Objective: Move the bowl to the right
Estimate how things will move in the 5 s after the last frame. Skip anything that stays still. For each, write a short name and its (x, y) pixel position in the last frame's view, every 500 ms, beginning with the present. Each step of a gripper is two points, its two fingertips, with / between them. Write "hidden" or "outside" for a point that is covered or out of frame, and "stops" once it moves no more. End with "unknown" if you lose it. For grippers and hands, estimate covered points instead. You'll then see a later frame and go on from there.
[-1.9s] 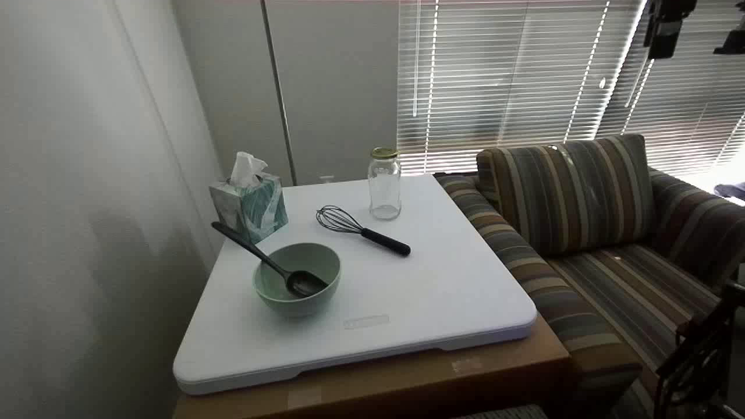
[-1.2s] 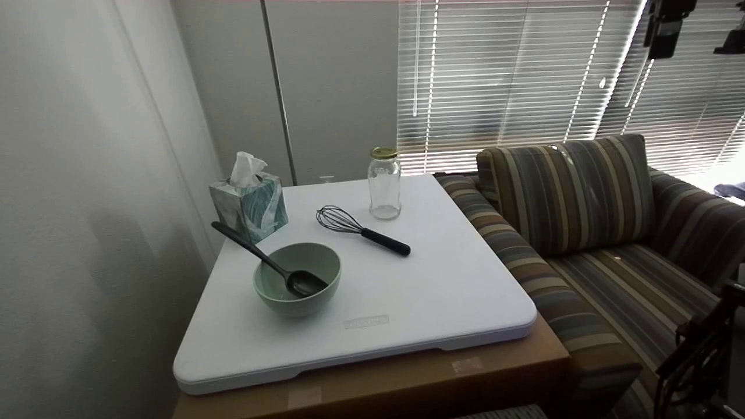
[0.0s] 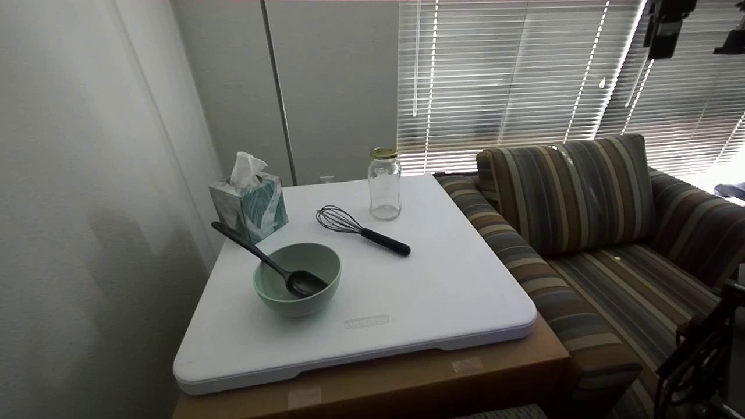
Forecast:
gripper: (649, 43)/(656, 54) (615, 62)/(628, 72) (564, 147)/(586, 172) (554, 154)/(572, 180) (494, 157)/(492, 176) (411, 202)/(403, 230) (369, 214)/(357, 245) (367, 204)/(337, 230) (359, 198)/(317, 208) (333, 224)/(290, 239) (344, 243)/(306, 264)

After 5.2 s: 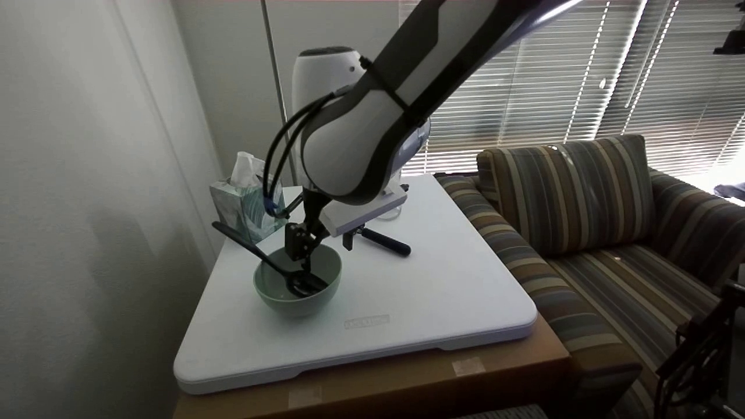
green bowl: (297, 279) (296, 279) (291, 280) (298, 273) (321, 253) (348, 242) (366, 265) (399, 260) (407, 264) (408, 272) (410, 279)
black serving spoon: (276, 264) (275, 264) (268, 267) (275, 260) (300, 242) (328, 228) (345, 246) (380, 243) (388, 248) (389, 255) (390, 262)
gripper: (344, 246)/(307, 267) (338, 253)/(318, 263) (327, 255)/(325, 256) (329, 251)/(327, 253) (352, 233)/(351, 234) (379, 226)/(378, 226) (393, 249)/(391, 250) (429, 242)/(428, 243) (441, 250)/(440, 251) (439, 260)/(438, 261) (444, 256)/(428, 263)

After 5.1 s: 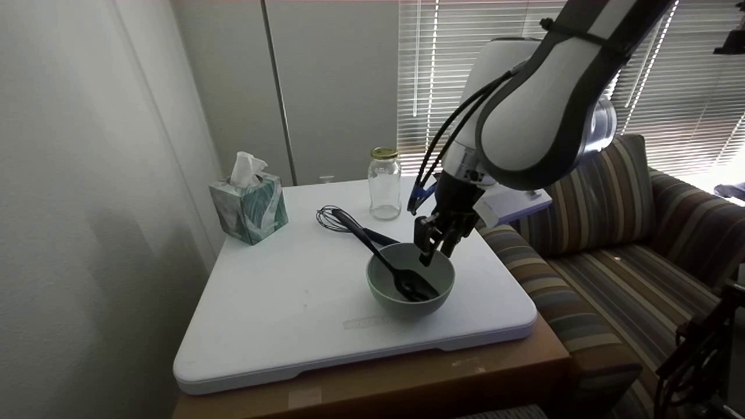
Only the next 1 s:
gripper: (442, 253)/(424, 261) (418, 180)/(389, 200) (402, 134)/(374, 152)

